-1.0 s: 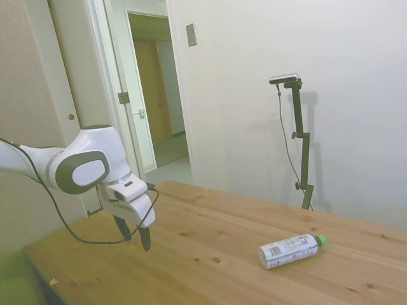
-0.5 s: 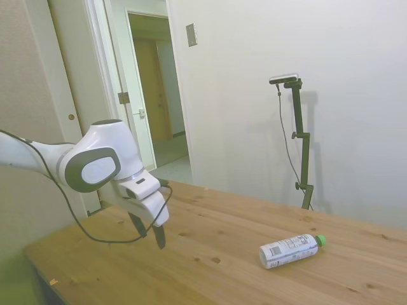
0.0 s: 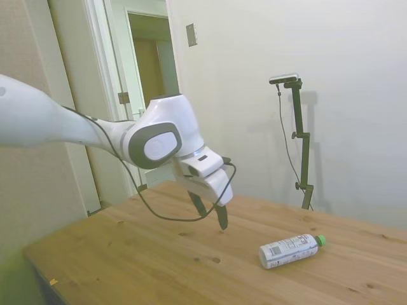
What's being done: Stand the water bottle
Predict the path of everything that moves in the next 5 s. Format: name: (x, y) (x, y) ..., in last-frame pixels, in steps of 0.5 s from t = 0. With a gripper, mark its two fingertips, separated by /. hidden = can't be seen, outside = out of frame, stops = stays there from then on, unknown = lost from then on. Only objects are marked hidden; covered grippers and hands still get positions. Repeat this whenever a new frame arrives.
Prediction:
water bottle with green cap: (291, 250) (291, 250) (291, 250) (291, 250) (291, 250) (290, 250) (288, 248) (286, 245) (286, 233) (276, 196) (270, 193)
robot gripper: (225, 229)/(204, 217) (260, 223)/(238, 212) (312, 231)/(289, 218) (329, 240)/(307, 226) (325, 249)/(305, 234) (323, 252)/(306, 238) (321, 249)/(308, 238) (317, 242)/(309, 235) (313, 219)/(308, 215) (292, 176)/(289, 172) (281, 172)/(278, 167)

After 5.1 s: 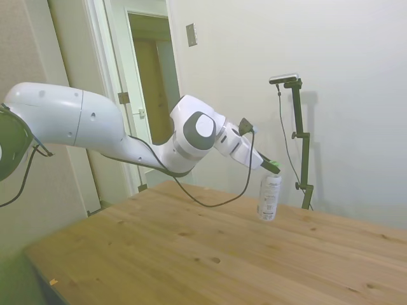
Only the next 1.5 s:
water bottle with green cap: (270, 194) (273, 201) (275, 205) (273, 205)
robot gripper: (279, 173)/(277, 168) (280, 180)/(277, 175) (282, 185)/(279, 180) (279, 186)/(275, 180)

